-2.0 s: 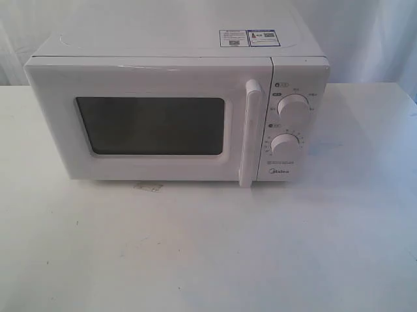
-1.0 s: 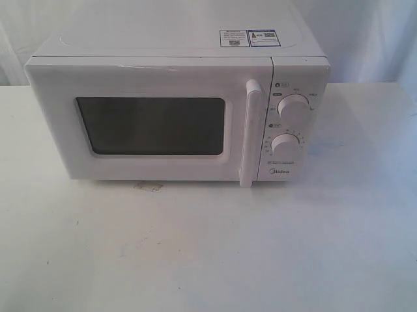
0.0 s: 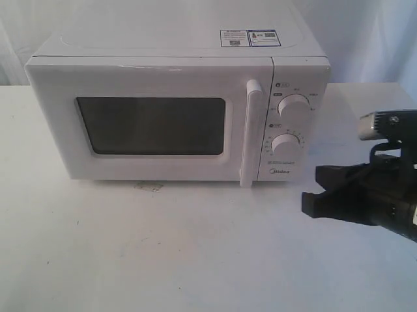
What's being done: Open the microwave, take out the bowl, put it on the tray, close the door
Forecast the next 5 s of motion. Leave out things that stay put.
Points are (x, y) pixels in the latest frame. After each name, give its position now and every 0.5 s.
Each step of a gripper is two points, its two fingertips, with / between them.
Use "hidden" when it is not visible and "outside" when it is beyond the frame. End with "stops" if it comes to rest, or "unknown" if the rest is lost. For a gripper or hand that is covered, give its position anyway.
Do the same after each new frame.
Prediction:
right gripper: (303, 203)/(317, 174) (278, 193)/(288, 173) (254, 182)/(259, 172) (241, 158)/(250, 145) (233, 152)/(256, 121) (245, 132)/(270, 105) (240, 132)/(265, 108) (235, 126)/(259, 109) (234, 111)/(251, 104) stops

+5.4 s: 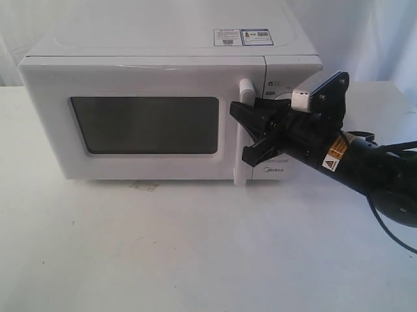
white microwave door: (149, 118) (146, 127) (143, 136) (142, 141) (140, 145) (132, 157) (129, 162) (126, 166) (119, 174) (68, 190) (38, 197)
right gripper: (231, 108)/(246, 104) (217, 127)/(229, 121) (203, 147)/(212, 137) (196, 174)/(208, 155) (188, 201)/(204, 173) (210, 233)/(226, 196) (263, 196)/(272, 176) (261, 171)/(265, 164) (210, 196)/(213, 189) (130, 248)/(135, 238) (128, 242)/(133, 233)

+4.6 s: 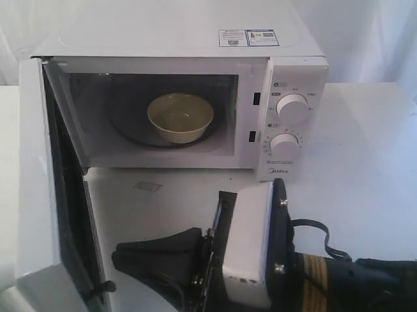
white microwave door: (55, 194) (34, 198) stops
cream bowl: (180, 118) (180, 118) (180, 118) (180, 118) (180, 118) (181, 117) (182, 116) (180, 119) (186, 175) (281, 180) (327, 190)
right gripper: (113, 260)/(118, 250) (132, 237)/(136, 229) (151, 182)/(156, 169) (164, 142)/(174, 126) (167, 134)/(179, 116) (168, 132)/(180, 117) (172, 129)/(179, 120) (173, 133)/(178, 125) (172, 190)/(179, 183) (266, 199)/(273, 193) (310, 211)/(317, 204)

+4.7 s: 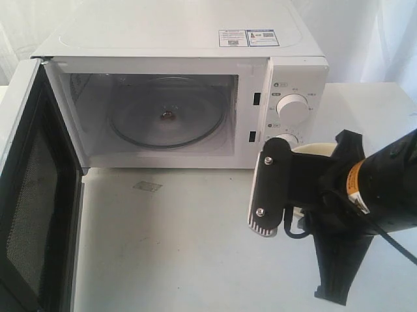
cream bowl: (319, 182) (333, 196) (346, 210) (361, 225) (354, 229) (346, 229) (348, 230) stops
right gripper: (304, 203)/(310, 196) (314, 216)/(321, 210) (325, 230)/(331, 223) (339, 244)/(345, 238) (331, 247)/(337, 241) (320, 247)/(329, 238) (311, 246)/(334, 226) (300, 219)/(322, 197) (303, 208)/(315, 192) (306, 196)/(309, 186) (301, 235)/(303, 225)

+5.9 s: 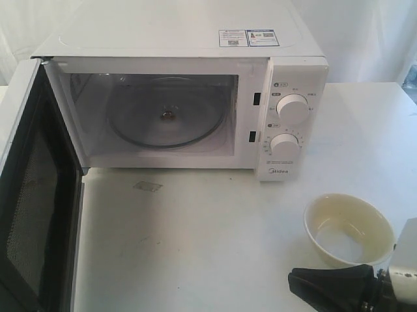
white microwave door: (35, 198) (35, 198) (35, 198) (47, 197) (83, 188) (133, 158) (146, 140) (154, 129) stops
right gripper: (289, 285)/(292, 273) (289, 285)/(292, 273) (287, 290)/(290, 279) (283, 298)/(286, 287) (282, 300)/(285, 288) (282, 299)/(285, 287) (281, 294)/(284, 282) (269, 274)/(272, 259) (244, 247)/(249, 220) (263, 91)/(274, 61) outside
left gripper: outside outside outside outside (43, 167)/(47, 157) (93, 138)/(96, 129) (96, 117)/(98, 107) (82, 121)/(83, 110) (47, 148)/(47, 135) (34, 158)/(33, 143) (25, 166)/(24, 151)

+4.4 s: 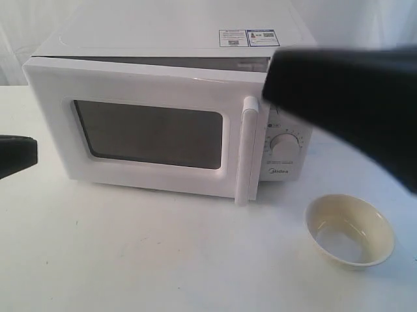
white microwave door: (154, 129) (154, 129) (154, 129) (154, 129) (154, 129) (154, 129) (154, 127) (154, 124) (154, 120) stops
right gripper: (263, 91)/(274, 61) outside (228, 23)/(230, 5) (187, 129)/(194, 122) (197, 139)/(204, 136) (211, 134)/(219, 132) (220, 124)/(228, 123) (227, 117)/(235, 116) (225, 113)/(232, 112) (233, 97)/(241, 96) (252, 75)/(261, 73)
left gripper: (36, 156)/(35, 142) (25, 165)/(23, 150) (25, 170)/(24, 155) stops

